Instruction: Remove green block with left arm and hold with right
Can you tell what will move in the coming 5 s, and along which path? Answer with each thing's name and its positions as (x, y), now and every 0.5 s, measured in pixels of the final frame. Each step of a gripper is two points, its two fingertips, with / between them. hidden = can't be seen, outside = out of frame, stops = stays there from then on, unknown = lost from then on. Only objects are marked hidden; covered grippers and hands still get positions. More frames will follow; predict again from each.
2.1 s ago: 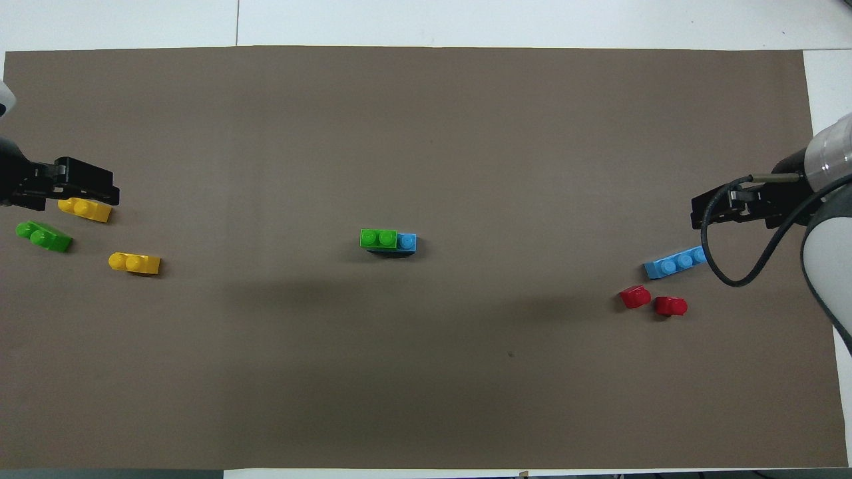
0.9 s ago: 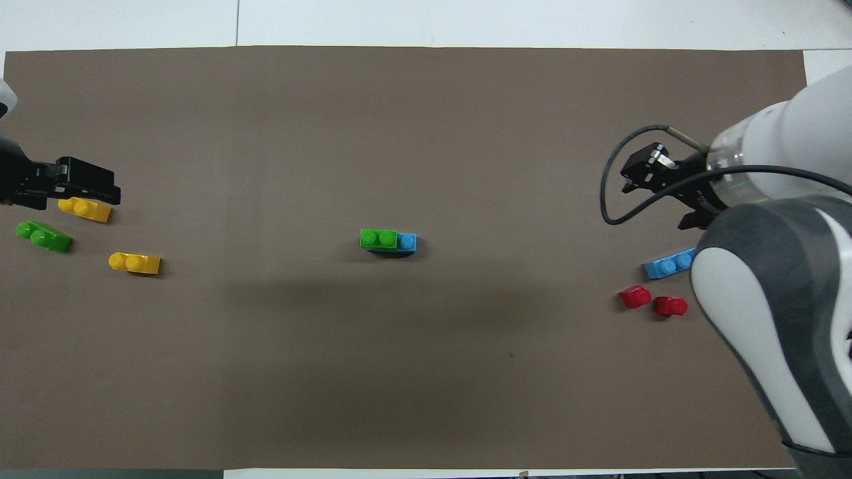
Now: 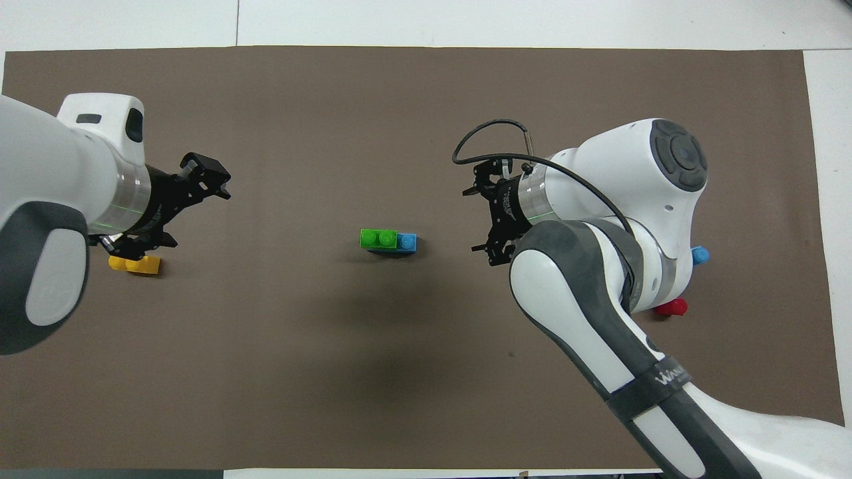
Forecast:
green block: (379, 239) (379, 239) (379, 239) (379, 239) (379, 239) (378, 248) (378, 249) (379, 248) (381, 243) (371, 231) (293, 214)
long blue block: (391, 243) (391, 243) (391, 243) (391, 243) (391, 243) (390, 249) (390, 250) (391, 249) (393, 244) (392, 245) (447, 192)
robot's left gripper: (220, 192)/(171, 236) (270, 212)/(247, 271) (334, 223)/(330, 280) (347, 217)/(351, 270) (347, 211)/(354, 262) (353, 211)/(360, 261) (366, 217)/(371, 265) (364, 222)/(367, 261) (366, 232)/(367, 250) (344, 218)/(346, 237) (278, 203)/(278, 223)
robot's right gripper: (476, 246)/(467, 196) (450, 263)/(445, 217) (427, 269)/(423, 224) (417, 268)/(415, 224) (408, 267)/(407, 231) (406, 257)/(406, 240) (407, 257)/(406, 240) (408, 256)/(407, 239) (409, 252)/(409, 235) (408, 251)/(408, 234) (455, 205)/(454, 186)

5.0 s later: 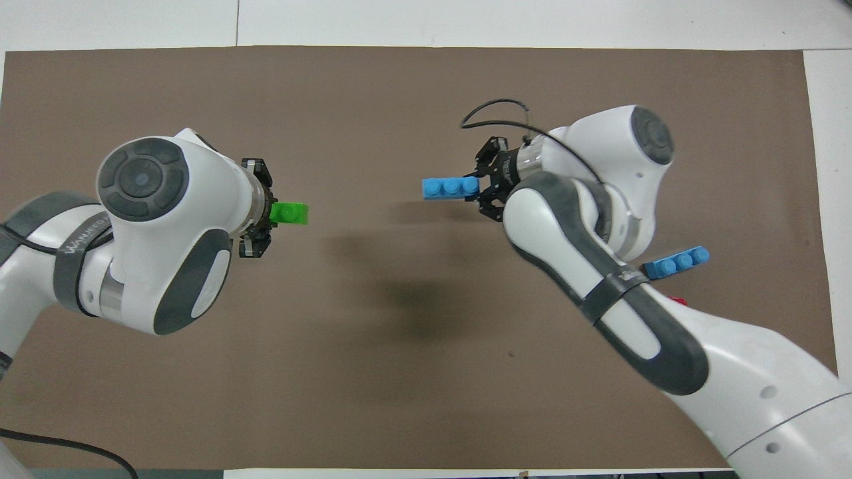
green block: (286, 213) (235, 207) (189, 201) (166, 195) (163, 190) stops
long blue block: (451, 188) (576, 174) (621, 194) (625, 208) stops
robot's left gripper: (272, 201)/(272, 222) (206, 192)/(203, 211) (169, 185)/(164, 203) (163, 183)/(158, 200) (156, 176)/(149, 191) (162, 158)/(144, 196) (144, 154)/(105, 190) (123, 189)/(62, 207) (118, 217)/(48, 228) (118, 221)/(47, 228) (127, 220)/(58, 227)
robot's right gripper: (466, 199)/(465, 181) (632, 186)/(628, 168) (644, 210)/(640, 194) (637, 215)/(633, 198) (644, 222)/(636, 184) (680, 204)/(654, 154) (743, 218)/(678, 198) (762, 213)/(694, 212) (777, 215)/(707, 214) stops

